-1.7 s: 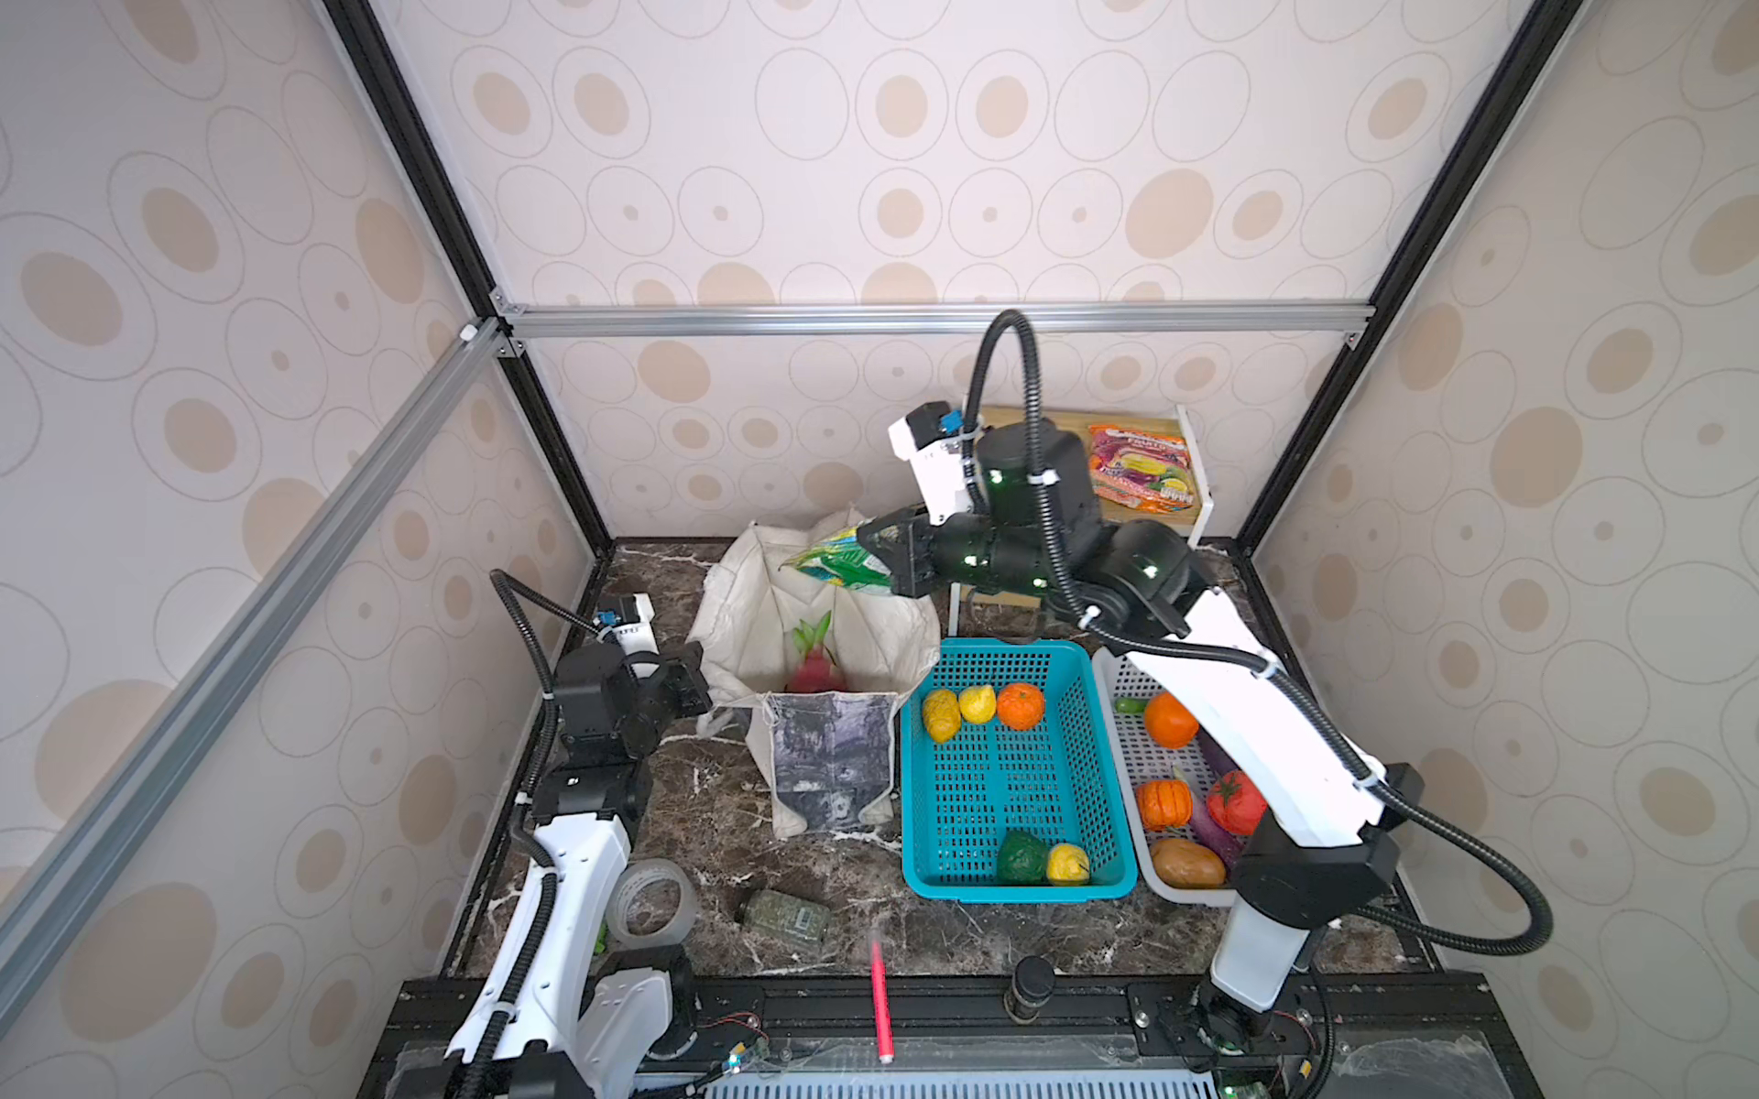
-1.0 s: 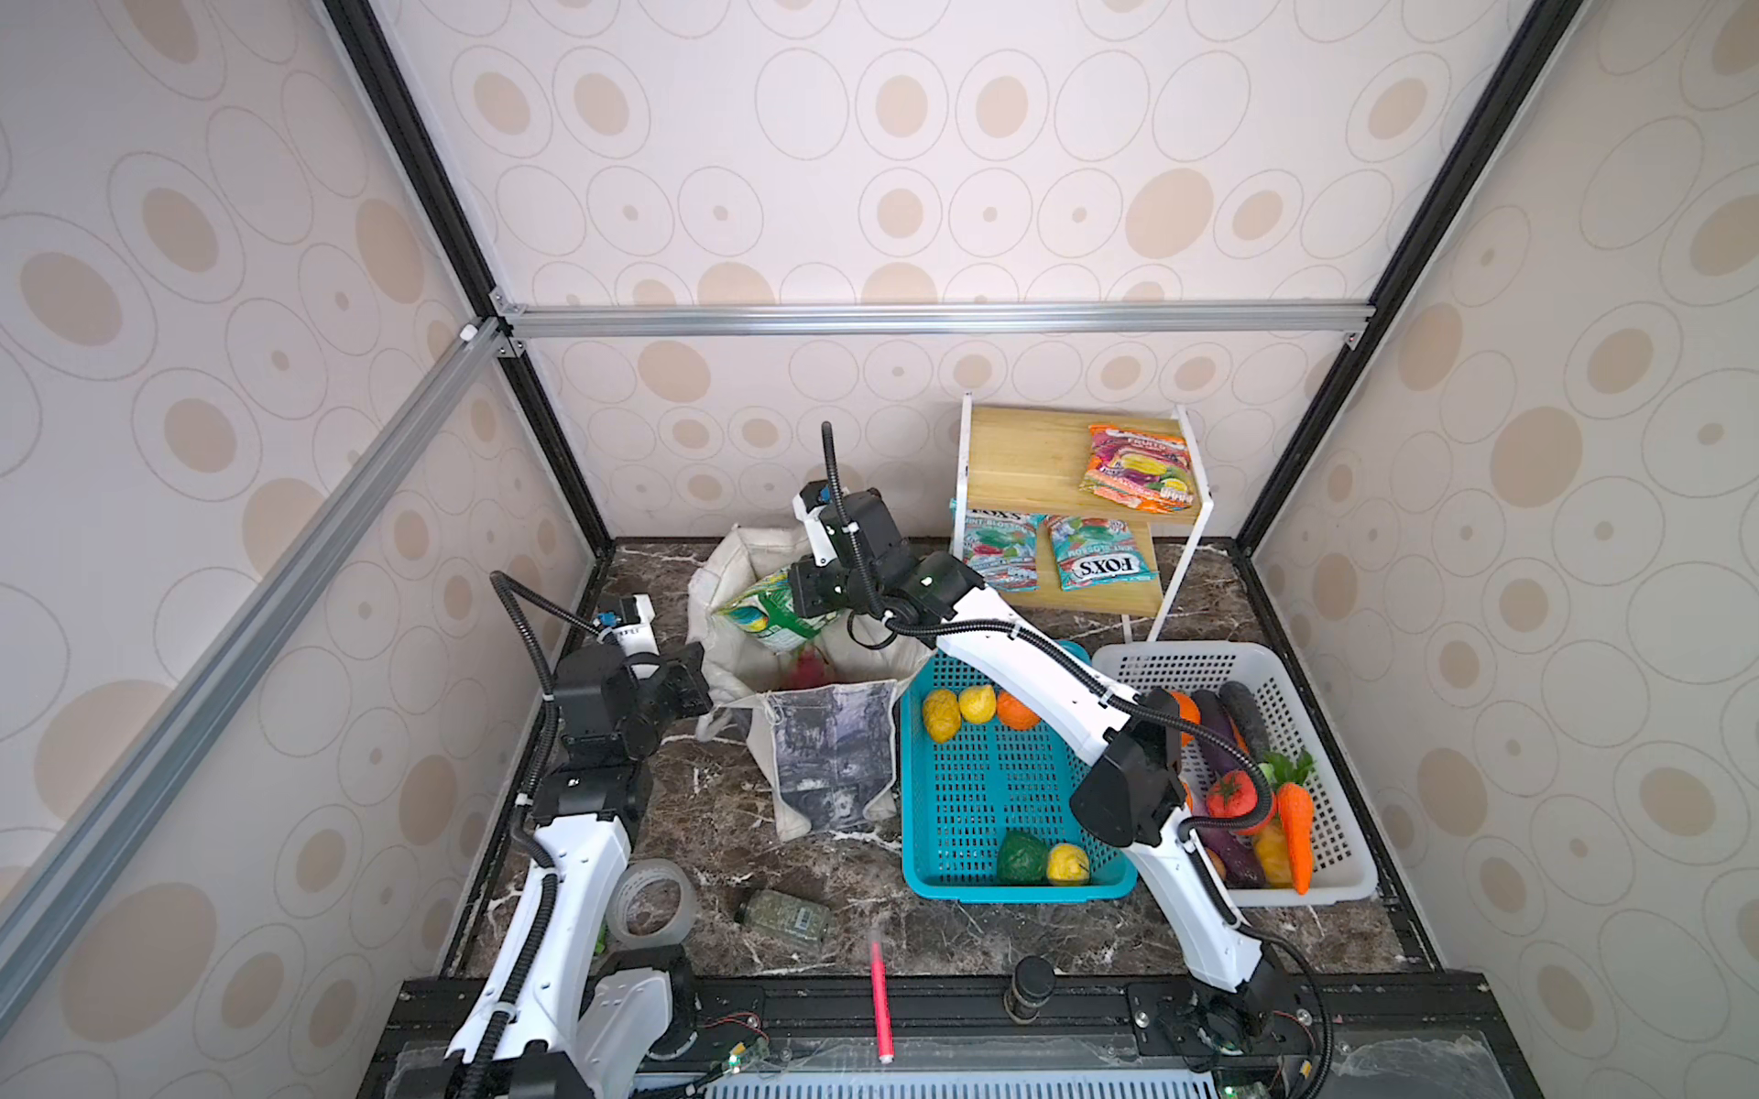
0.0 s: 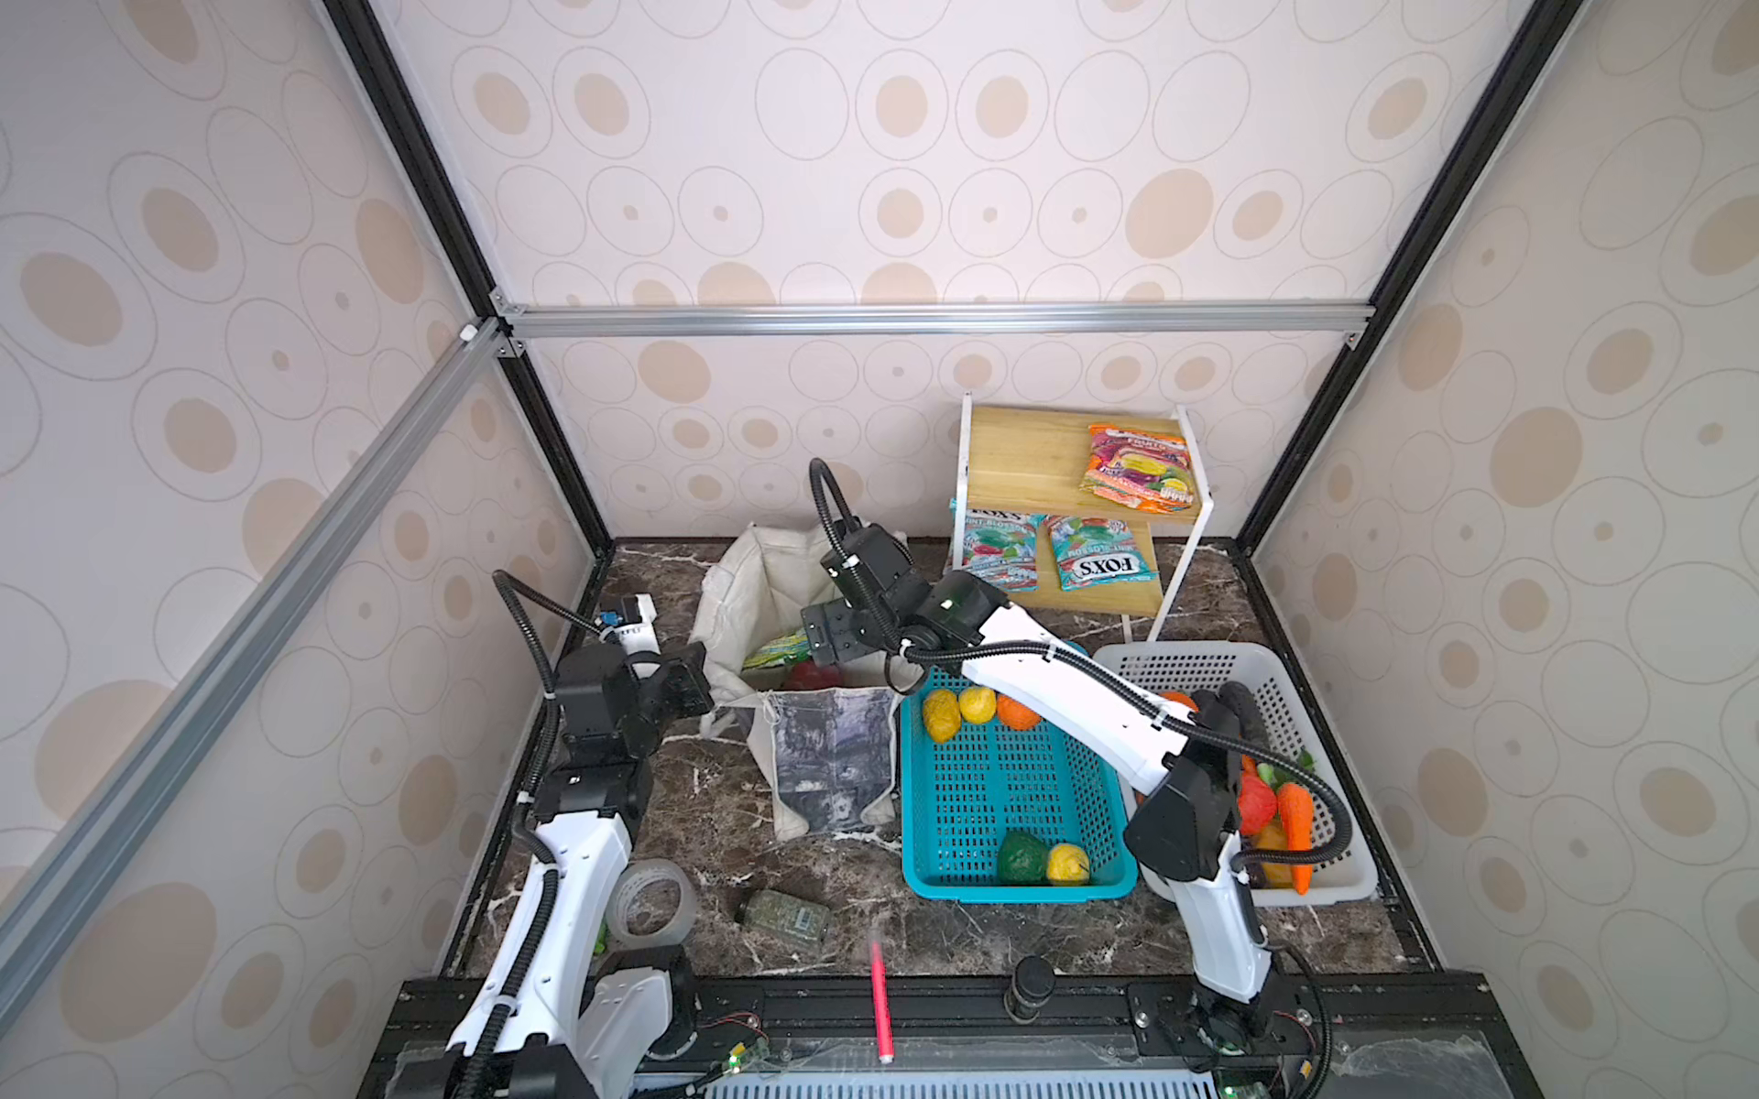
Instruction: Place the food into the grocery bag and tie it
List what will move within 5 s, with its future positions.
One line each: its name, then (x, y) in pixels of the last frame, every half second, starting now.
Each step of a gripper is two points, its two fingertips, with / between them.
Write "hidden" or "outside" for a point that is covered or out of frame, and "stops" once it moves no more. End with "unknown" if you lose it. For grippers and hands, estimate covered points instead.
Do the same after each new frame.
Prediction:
robot's right gripper: (813, 626)/(884, 605) (891, 590)/(967, 590) (908, 635)/(910, 635) (929, 632)/(932, 632) (915, 608)/(990, 607) (1112, 475)/(1194, 495) (1101, 452)/(1178, 467) (1078, 458)/(1146, 469) (1105, 454)/(1181, 478) (1151, 456)/(1213, 500) (1138, 478)/(1167, 513)

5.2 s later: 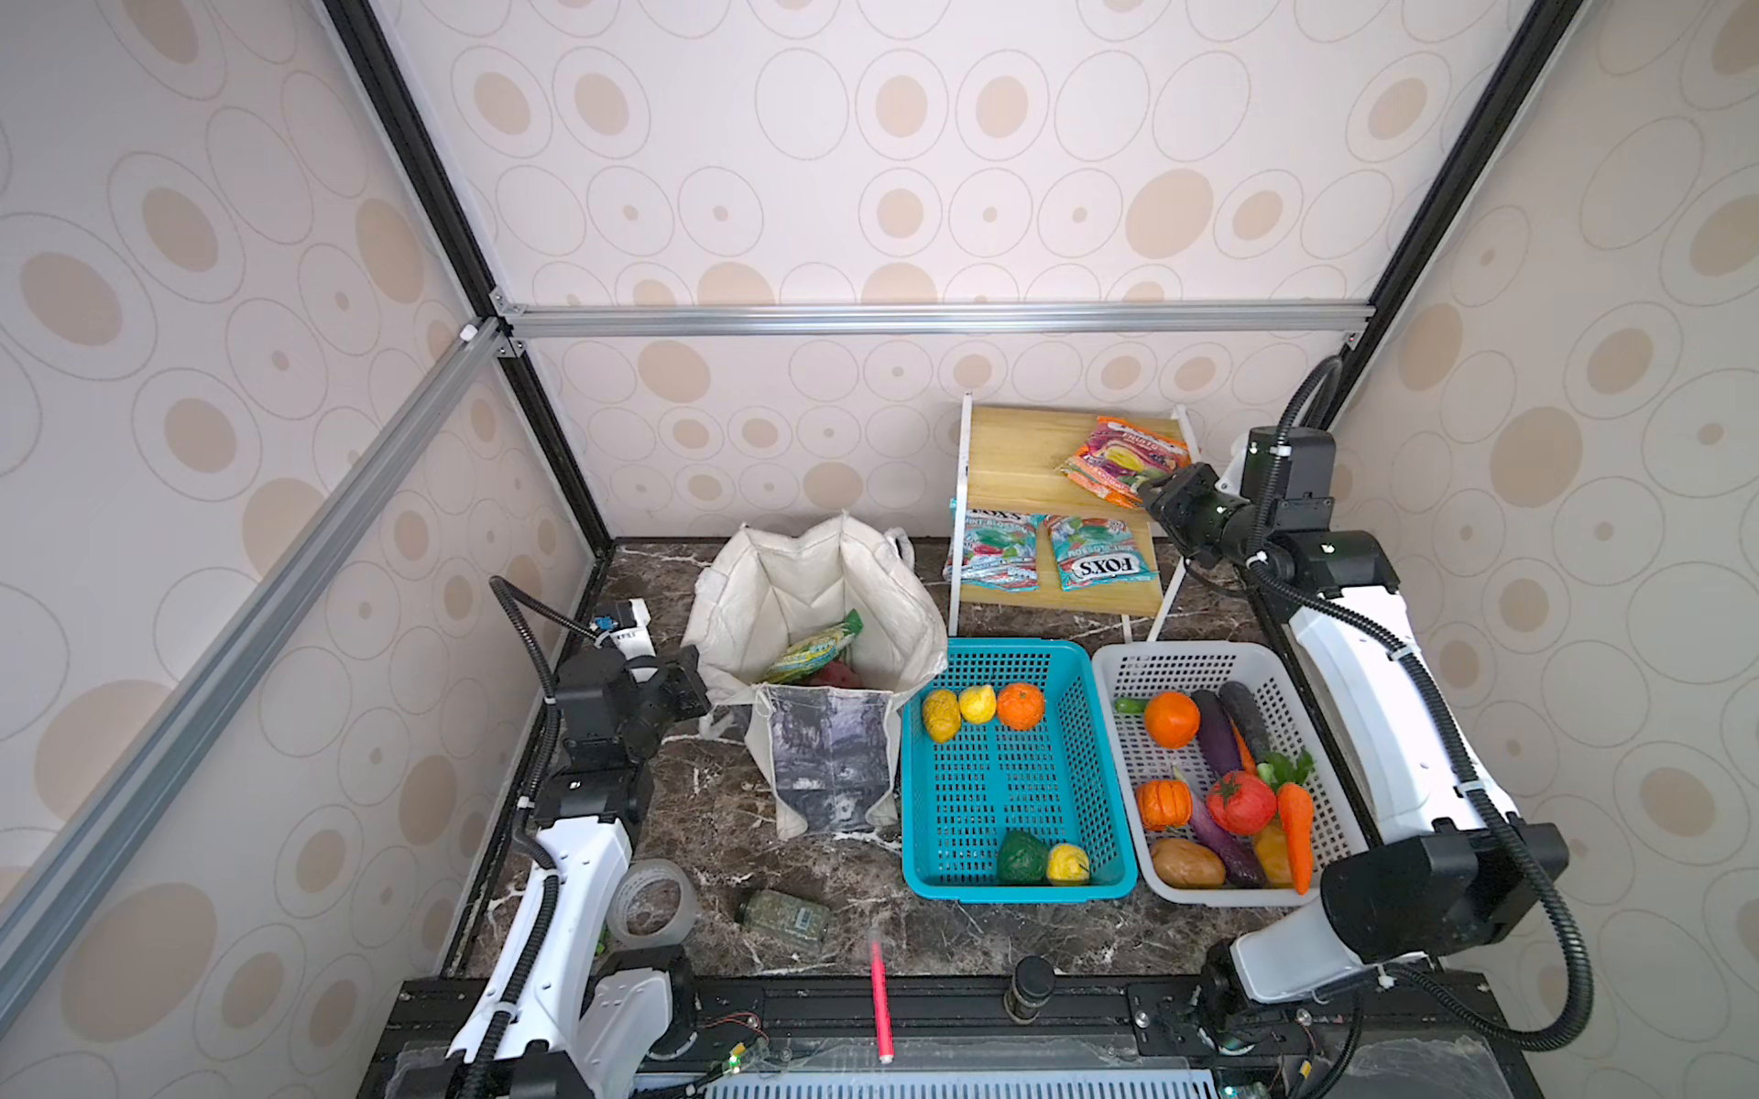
orange and pink snack packet: (1121, 464) (1110, 459) (1067, 463) (1059, 464) (1071, 469) (1008, 503) (877, 583) (800, 642) (858, 676) stops
robot's right gripper: (1142, 487)/(1159, 509) (1124, 495)/(1125, 496) (1085, 498)/(1096, 506) (1085, 499)/(1089, 502) (1096, 486)/(1097, 487) (1049, 497)/(1050, 497) (905, 549)/(907, 549) (816, 621)/(818, 621) (825, 671)/(873, 661) (905, 629)/(973, 617) (923, 639)/(960, 642)

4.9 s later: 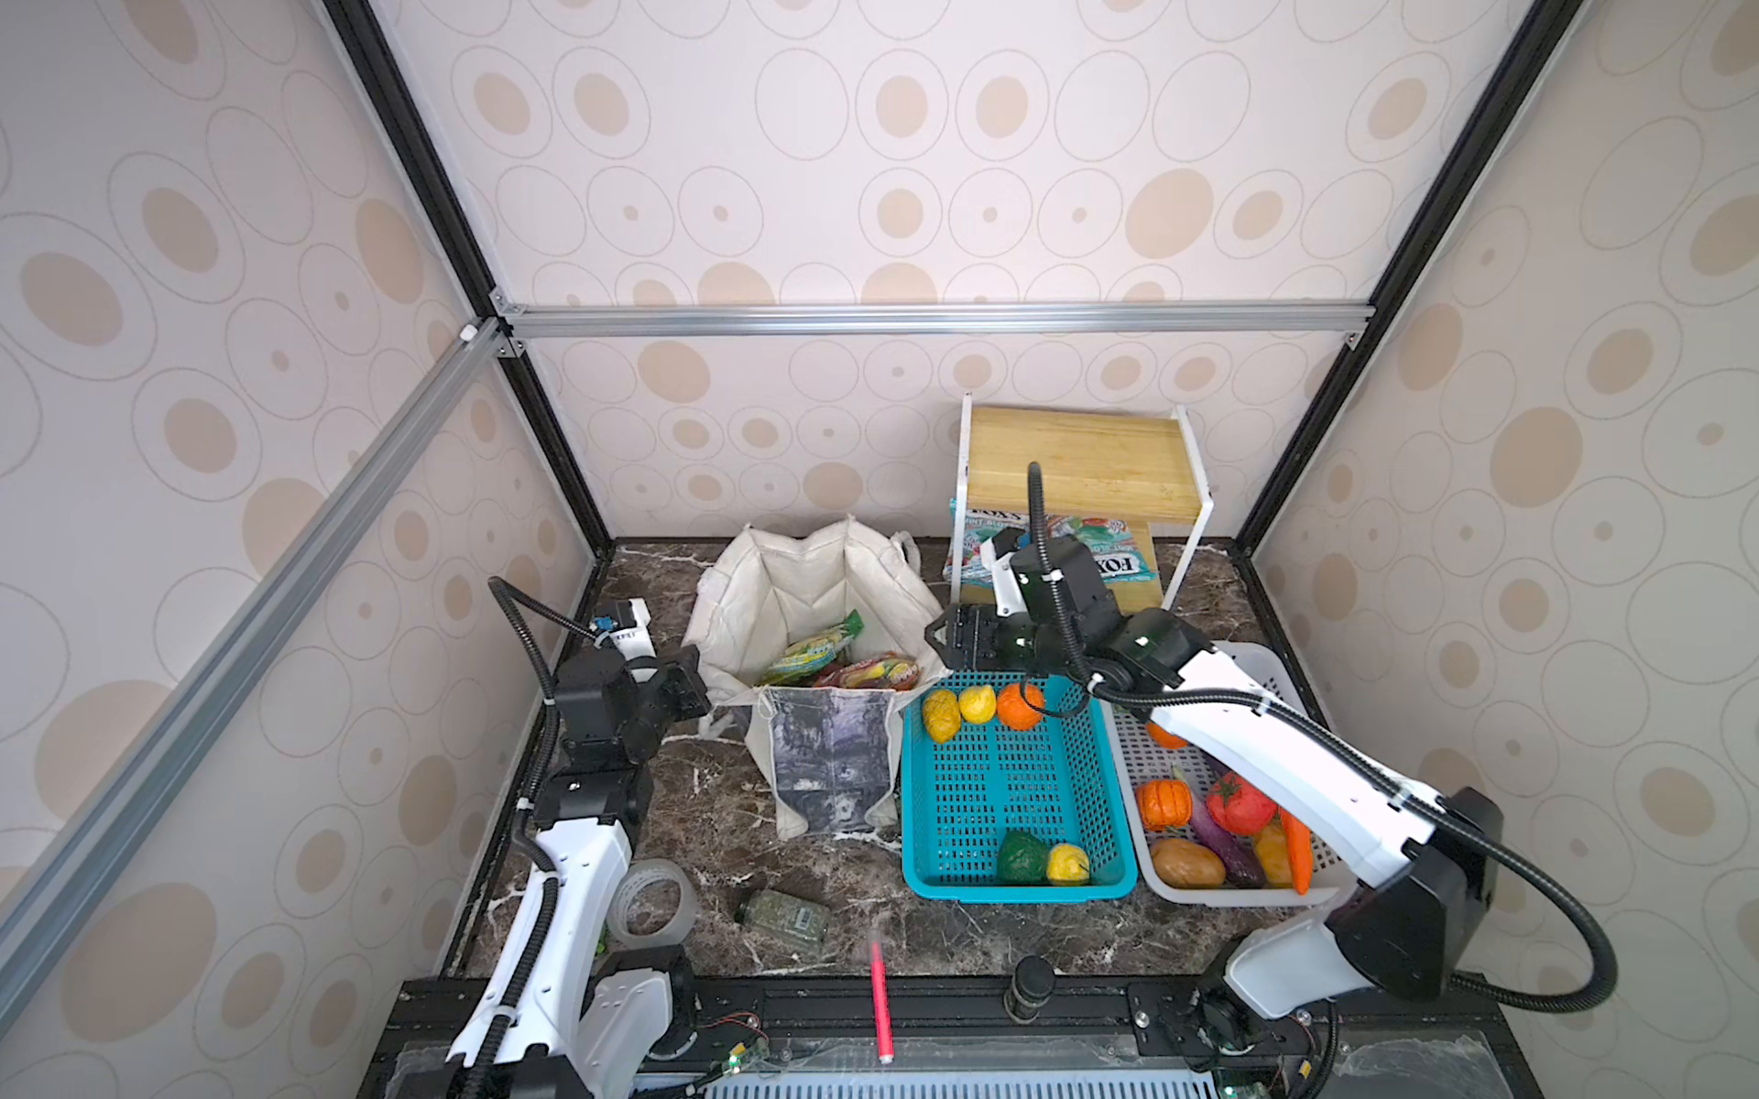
orange and pink snack packet: (866, 676) (831, 703) (814, 717) (821, 707) (825, 701) stops
red dragon fruit: (830, 673) (809, 687) (801, 694) (814, 689) (822, 684) stops
robot's left gripper: (692, 651)/(694, 650) (692, 629)/(694, 628) (722, 617)/(723, 617) (715, 618)/(716, 618) (713, 631)/(714, 631) (712, 612)/(714, 612) (706, 636)/(708, 635) stops
robot's right gripper: (928, 632)/(978, 635) (886, 644)/(888, 644) (899, 658)/(901, 658) (919, 643)/(922, 644) (934, 621)/(997, 621) (907, 639)/(910, 639) (916, 633)/(984, 637) (1107, 695)/(1191, 709) (1145, 744)/(1223, 777) (1132, 747)/(1207, 778) (1153, 785)/(1221, 824)

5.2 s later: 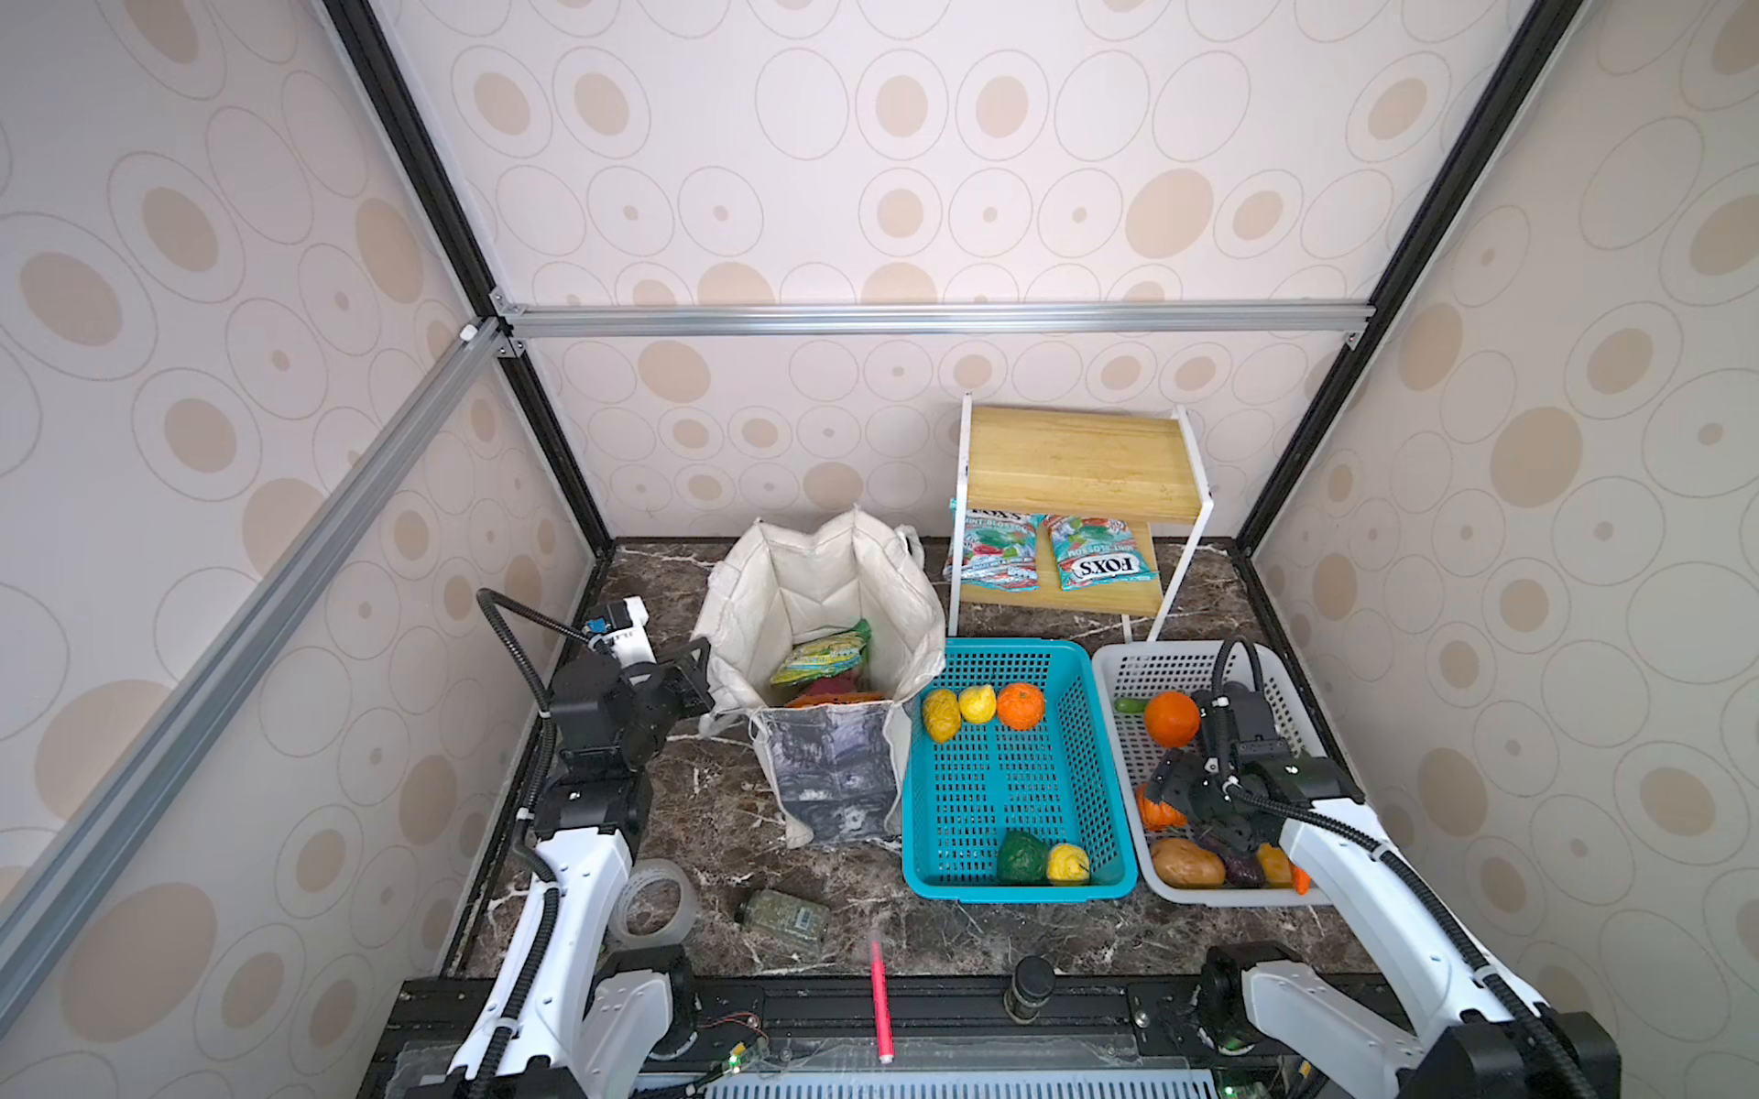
small orange pumpkin: (1165, 802) (1165, 802) (1172, 779) (1142, 704) (976, 632) (840, 630) (838, 678) (862, 683) stops
robot's right gripper: (1155, 787)/(1211, 825) (1139, 784)/(1183, 822) (1153, 776)/(1190, 806) (1144, 687)/(1174, 714) (962, 606)/(997, 615) (795, 616)/(832, 616) (804, 674)/(849, 669) (785, 655)/(861, 630) (931, 659)/(1015, 629) (1147, 663)/(1238, 676) (1165, 711)/(1238, 746)

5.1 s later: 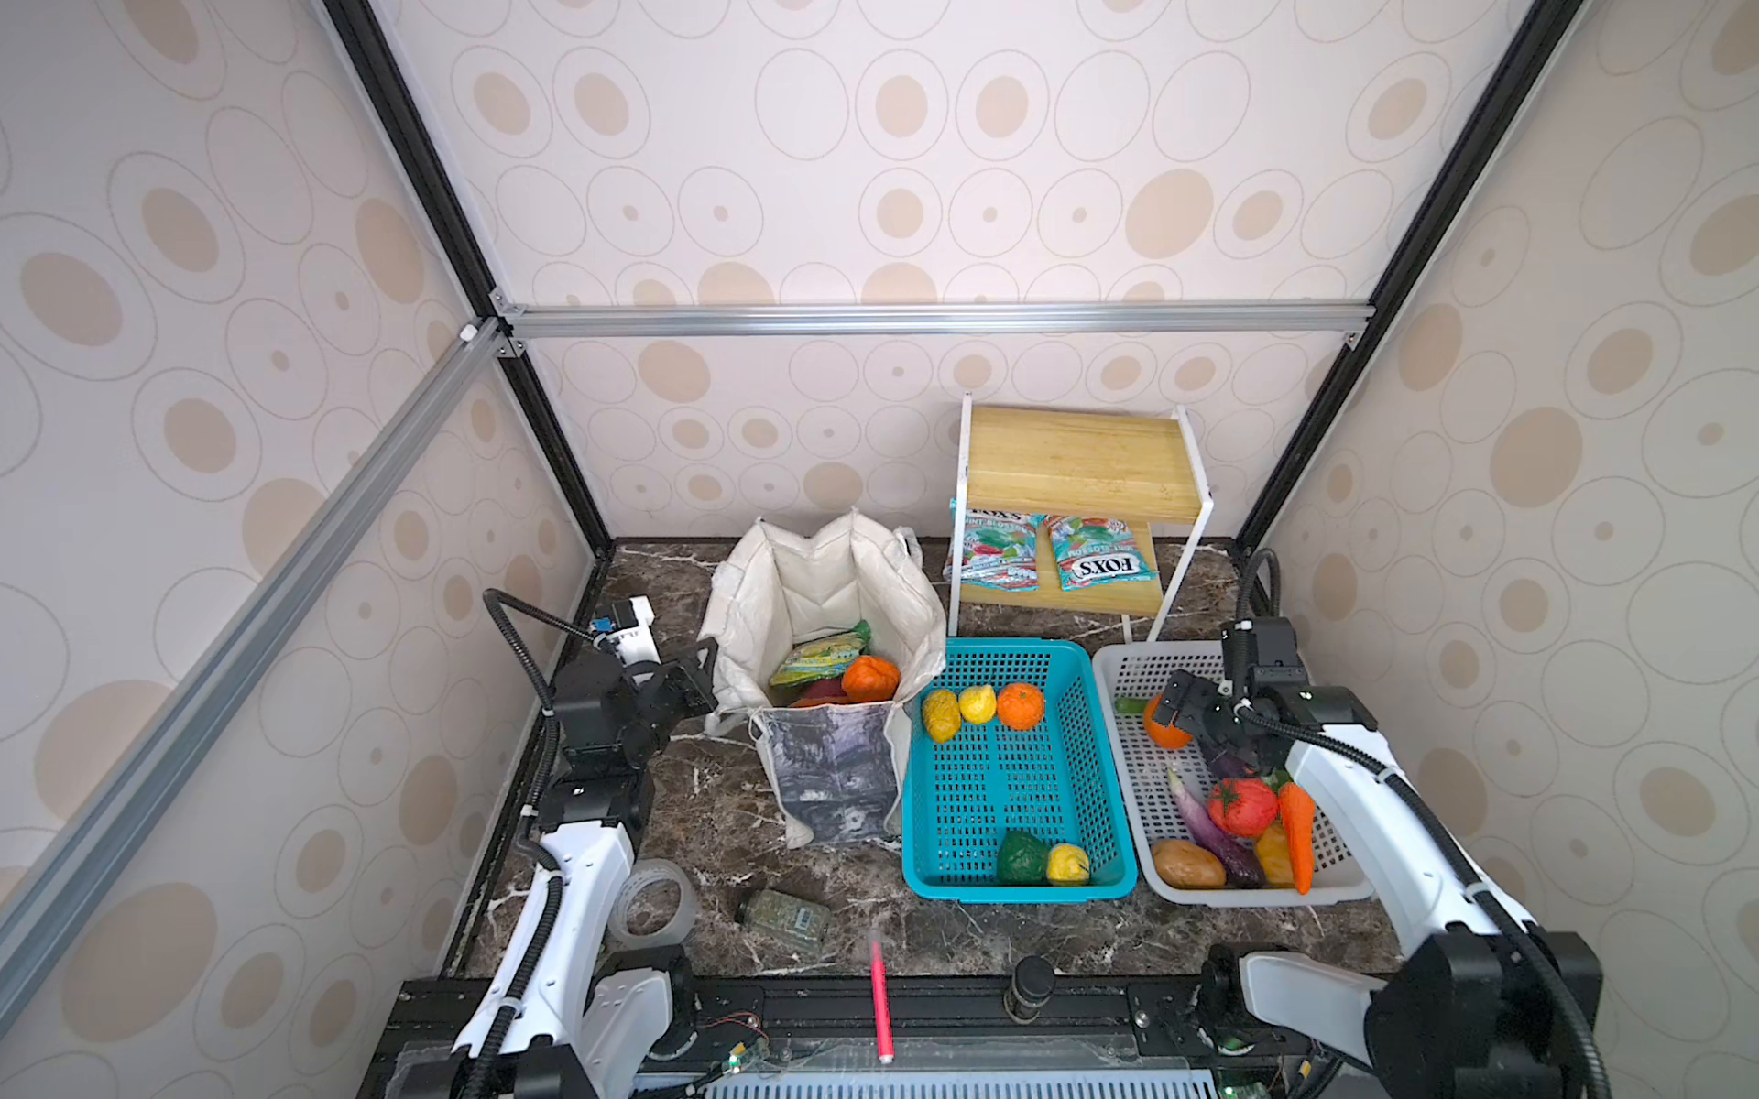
round orange fruit: (1171, 717) (1171, 717) (1172, 719) (1165, 726) (1149, 737) (1146, 741) (1157, 721) (1116, 657) (971, 615) (832, 637) (813, 668)
robot's right gripper: (1166, 706)/(1235, 743) (1152, 700)/(1209, 736) (1150, 711)/(1198, 739) (1138, 709)/(1180, 731) (1116, 730)/(1159, 750) (1116, 734)/(1176, 759) (1127, 731)/(1172, 750) (1119, 666)/(1167, 680) (908, 608)/(957, 601) (814, 665)/(857, 652) (801, 679)/(859, 662)

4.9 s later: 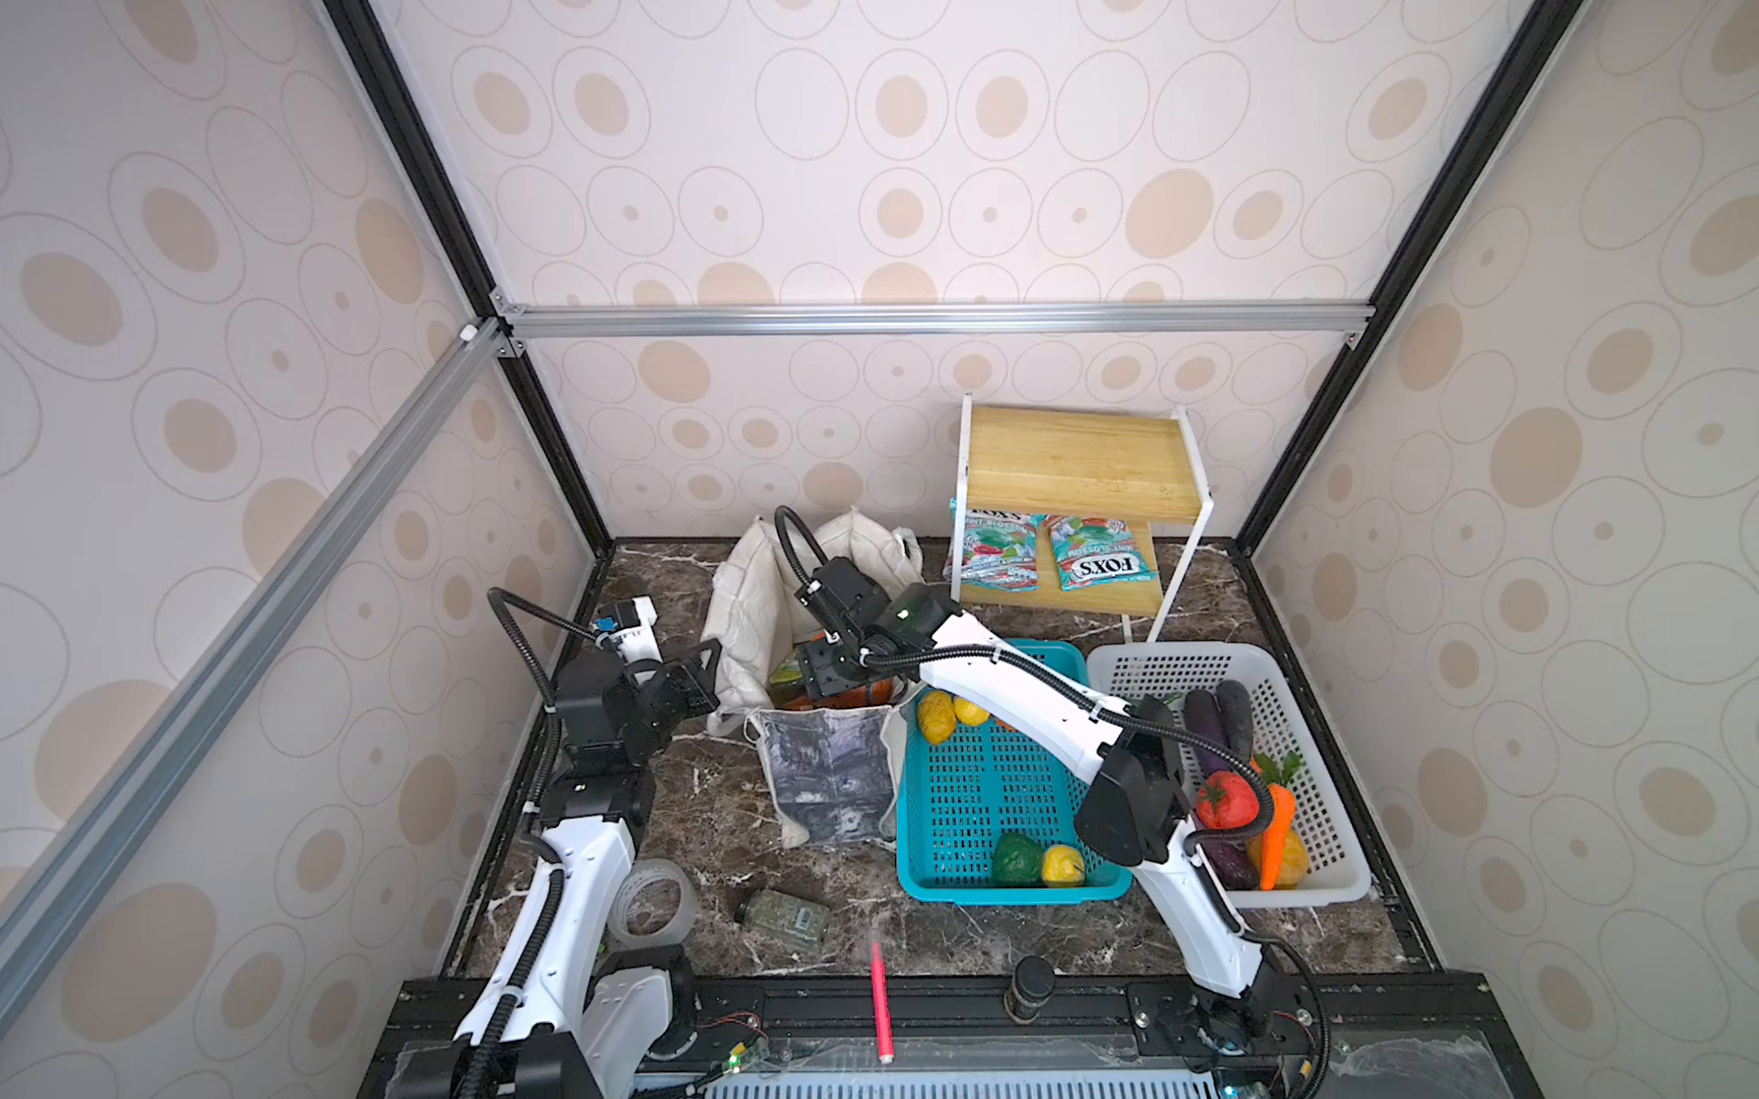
green snack packet: (822, 654) (822, 654) (823, 654) (810, 654) (753, 657) (750, 659) (772, 654) (804, 649) stops
orange and pink snack packet: (825, 703) (825, 703) (823, 705) (822, 706) hidden hidden (789, 720) (800, 704) stops
small orange pumpkin: (863, 681) (863, 681) (863, 681) (849, 682) (797, 684) (797, 690) (811, 692) (841, 683) stops
round orange fruit: (819, 668) (792, 670) (792, 670) (779, 671) (731, 673) (728, 676) (742, 676) (760, 669) stops
cream canvas grocery bag: (819, 673) (819, 673) (818, 674) (809, 674) (783, 668) stops
red dragon fruit: hidden (827, 687) (827, 687) (827, 687) hidden hidden (778, 701) (801, 687) stops
robot's left gripper: (715, 645)/(717, 644) (714, 644)/(716, 644) (714, 645)/(716, 644) (700, 629)/(702, 628) (697, 607)/(699, 606) (684, 617)/(686, 617) (693, 611)/(695, 610) (667, 613)/(717, 591) (626, 648)/(645, 580) (683, 702)/(655, 643) (646, 653)/(644, 650)
robot's right gripper: (807, 678)/(857, 663) (787, 657)/(857, 635) (896, 609)/(965, 602) (864, 627)/(876, 624) (847, 599)/(865, 596) (864, 644)/(888, 640) (867, 632)/(869, 631) (888, 627)/(890, 626) (898, 631)/(899, 631) stops

